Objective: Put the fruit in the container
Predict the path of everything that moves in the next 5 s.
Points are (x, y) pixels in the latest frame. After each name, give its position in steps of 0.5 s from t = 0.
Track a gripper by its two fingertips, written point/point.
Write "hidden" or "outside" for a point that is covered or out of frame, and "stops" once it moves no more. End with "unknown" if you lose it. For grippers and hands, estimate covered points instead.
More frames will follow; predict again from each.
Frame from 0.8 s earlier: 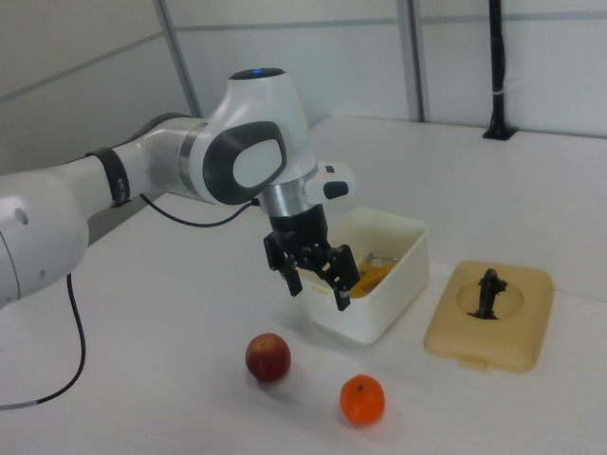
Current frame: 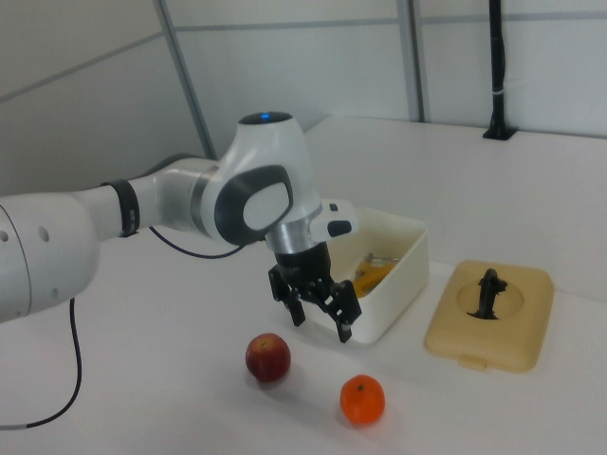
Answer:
orange: (362, 399) (364, 400) (366, 402) (368, 403) (367, 347) (366, 291) (353, 270) (355, 288) (358, 305) stops
gripper: (344, 336)/(302, 322) (369, 371)/(327, 355) (384, 399)/(341, 385) (383, 408)/(347, 397) (388, 382)/(356, 370) (375, 303)/(348, 284) (359, 284)/(338, 264) (363, 285)/(339, 260) (310, 297)/(286, 276) (273, 339)/(247, 322) (279, 371)/(252, 358)

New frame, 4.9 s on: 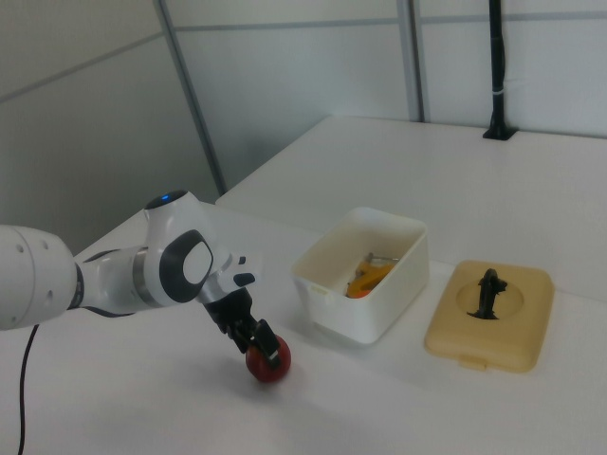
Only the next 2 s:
red apple: (268, 357) (286, 318) (305, 279) (321, 253) (329, 277)
gripper: (276, 364)/(249, 350) (285, 369)/(261, 358) (296, 300)/(273, 283) (328, 276)/(306, 256) (340, 281)/(317, 256)

